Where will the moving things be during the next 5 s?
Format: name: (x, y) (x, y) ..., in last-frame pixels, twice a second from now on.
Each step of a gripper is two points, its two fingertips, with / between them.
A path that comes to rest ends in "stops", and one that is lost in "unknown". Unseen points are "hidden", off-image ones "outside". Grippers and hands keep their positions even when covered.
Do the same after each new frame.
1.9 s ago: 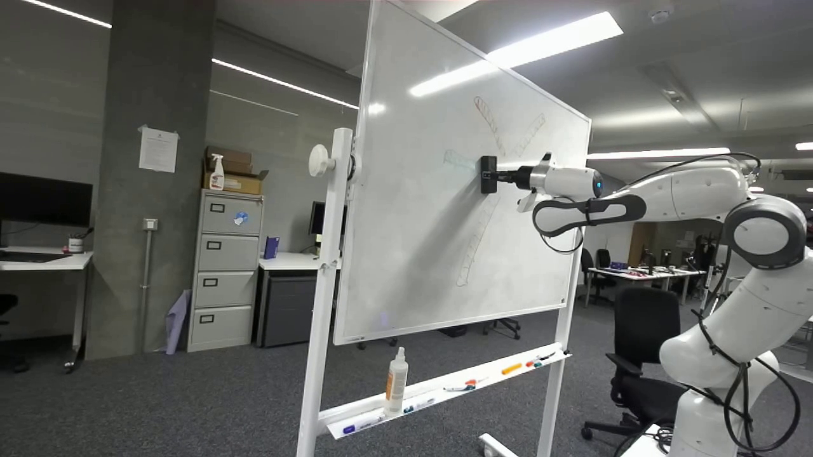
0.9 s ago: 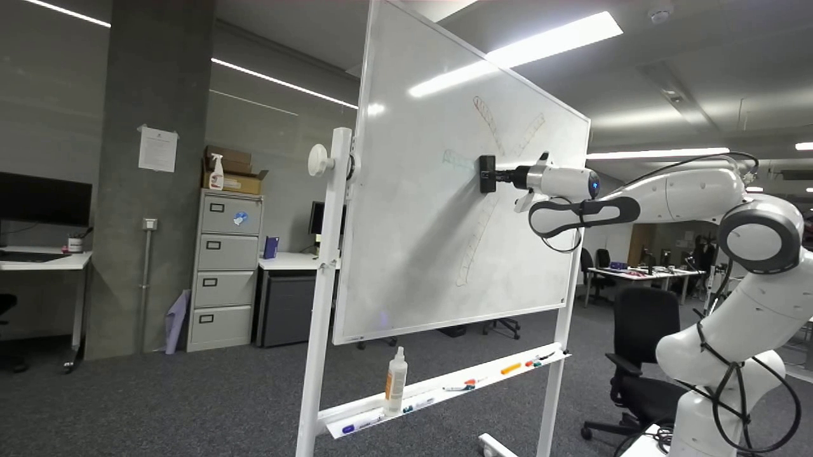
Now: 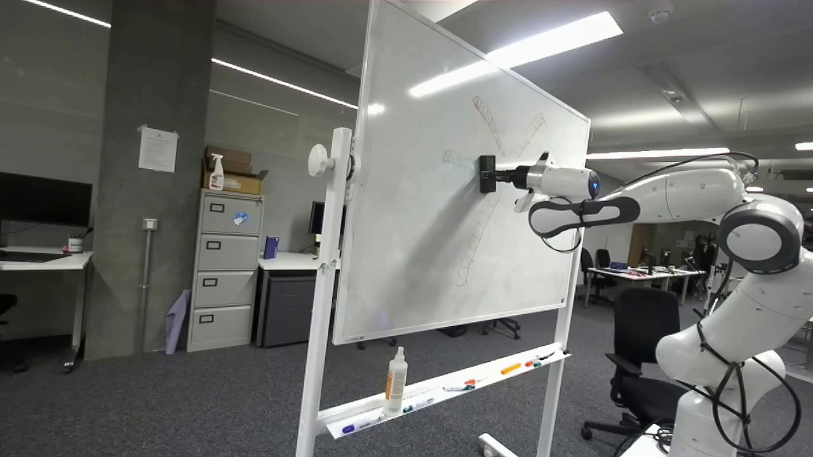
black whiteboard eraser: (488, 174) (488, 174) (478, 177) (475, 169) (467, 161) (452, 161) (443, 165) (444, 165) (461, 158) (481, 159) (500, 163)
gripper: (490, 172)/(481, 174) (491, 172)/(481, 174) (481, 175)/(472, 177) (478, 168)/(469, 172) (474, 156)/(465, 160) (454, 157)/(445, 163) (445, 161)/(436, 168) (446, 161)/(438, 168) (463, 154)/(454, 159) (483, 156)/(475, 159) (504, 161)/(495, 162)

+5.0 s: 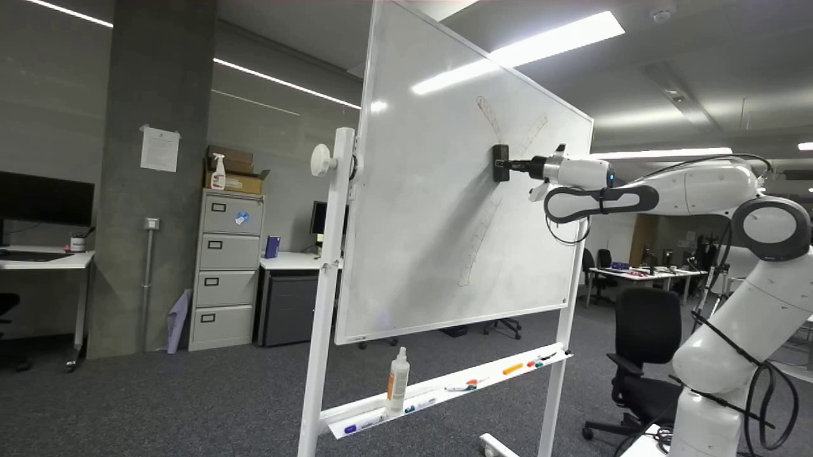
black whiteboard eraser: (500, 163) (507, 158) (517, 151) (519, 150) (509, 153) (505, 147) (503, 147) (501, 146) (503, 149) (516, 158) (505, 144)
gripper: (504, 161)/(495, 162) (510, 157)/(503, 156) (520, 151)/(513, 149) (522, 150)/(515, 148) (512, 153)/(505, 151) (507, 146)/(501, 145) (492, 141)/(486, 142) (493, 141)/(487, 142) (507, 149)/(500, 149) (520, 158)/(512, 158) (519, 154)/(511, 154)

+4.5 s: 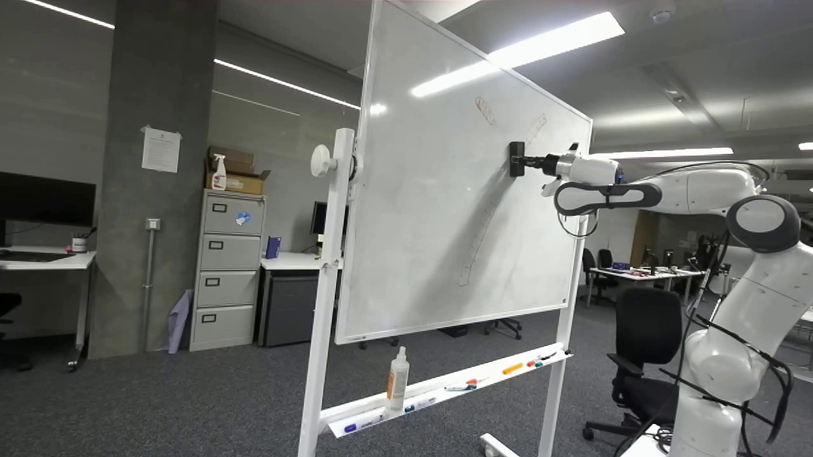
black whiteboard eraser: (517, 159) (506, 145) (495, 131) (488, 122) (485, 116) (487, 109) (483, 110) (480, 111) (472, 118) (473, 122) (492, 122)
gripper: (520, 158)/(512, 158) (519, 155)/(511, 155) (504, 130)/(496, 131) (485, 121)/(478, 124) (489, 112)/(481, 118) (497, 100)/(488, 107) (492, 102)/(484, 111) (482, 106)/(475, 117) (469, 116)/(463, 128) (471, 117)/(466, 128) (497, 118)/(490, 126)

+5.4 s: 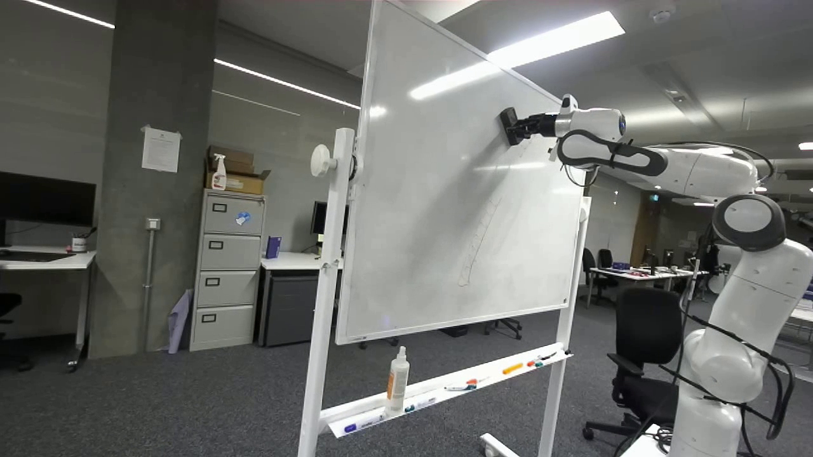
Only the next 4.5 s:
black whiteboard eraser: (511, 126) (512, 127) (514, 140) (517, 152) (521, 155) (521, 155) (521, 155) (526, 145) (532, 134) (537, 129)
gripper: (514, 122)/(507, 129) (515, 124)/(508, 130) (513, 134)/(506, 140) (521, 150)/(515, 155) (524, 151)/(518, 157) (524, 151)/(518, 157) (524, 151)/(518, 157) (526, 145)/(520, 152) (537, 128)/(530, 136) (540, 124)/(534, 133)

